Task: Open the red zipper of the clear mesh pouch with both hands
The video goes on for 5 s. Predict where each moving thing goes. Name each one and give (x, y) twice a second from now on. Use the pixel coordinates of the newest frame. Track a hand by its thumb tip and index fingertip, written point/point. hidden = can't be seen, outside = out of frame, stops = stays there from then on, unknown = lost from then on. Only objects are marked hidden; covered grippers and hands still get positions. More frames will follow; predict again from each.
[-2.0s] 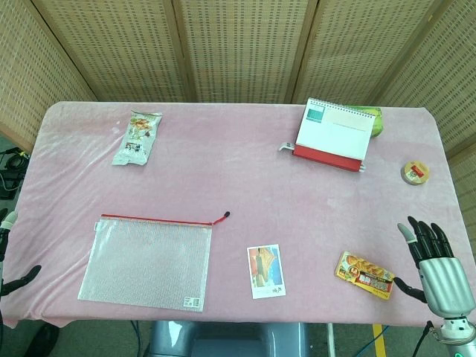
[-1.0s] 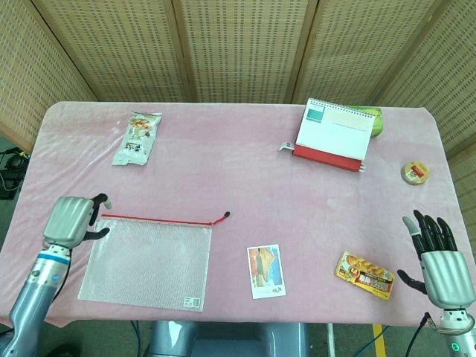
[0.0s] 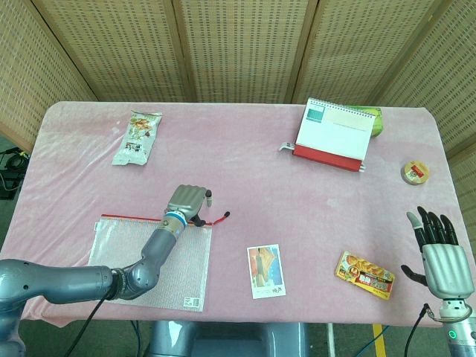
clear mesh pouch with red zipper: (149, 263) (149, 263) (149, 263) (149, 263) (149, 263) (149, 263) (149, 262) (156, 256) (174, 244) (196, 234) (206, 233)
left robot hand: (204, 222)/(210, 205) (212, 224)/(216, 209) (213, 226)/(218, 213) (218, 227)/(222, 215) (221, 227)/(224, 217) (219, 225)/(222, 218) (219, 220)/(222, 215) (222, 210)/(223, 206) (226, 198)/(227, 194) (246, 190)/(247, 186) (259, 193)/(259, 188)
right robot hand: (402, 266)/(408, 213) (405, 266)/(411, 212) (404, 266)/(411, 212) (405, 266)/(412, 211) (405, 266)/(412, 211) (405, 266)/(412, 212) (404, 266)/(411, 212) (388, 262)/(392, 208) (351, 250)/(350, 197) (301, 237)/(296, 200) (281, 231)/(278, 201)

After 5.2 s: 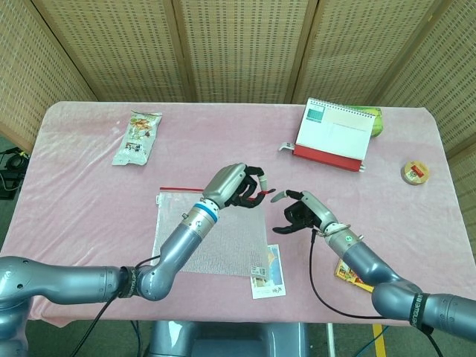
clear mesh pouch with red zipper: (210, 233) (213, 233) (214, 234) (219, 233) (238, 235) (245, 233) (254, 222) (263, 207) (266, 201) (255, 207) (248, 211)
left robot hand: (264, 193)/(264, 189) (268, 197)/(268, 193) (268, 200)/(269, 196) (263, 196)/(263, 192) (248, 192)/(248, 187) (244, 192)/(244, 187) (227, 185)/(227, 181) (199, 177)/(199, 173) (183, 174)/(182, 169) (175, 176)/(168, 143) (126, 175)/(111, 118)
right robot hand: (273, 229)/(271, 201) (260, 225)/(269, 199) (262, 212)/(266, 205) (266, 206)/(264, 202) (271, 196)/(270, 192) (273, 191)/(271, 187) (286, 179)/(286, 174) (310, 166)/(313, 159) (321, 162)/(325, 156) (318, 181)/(331, 147) (348, 206)/(357, 152)

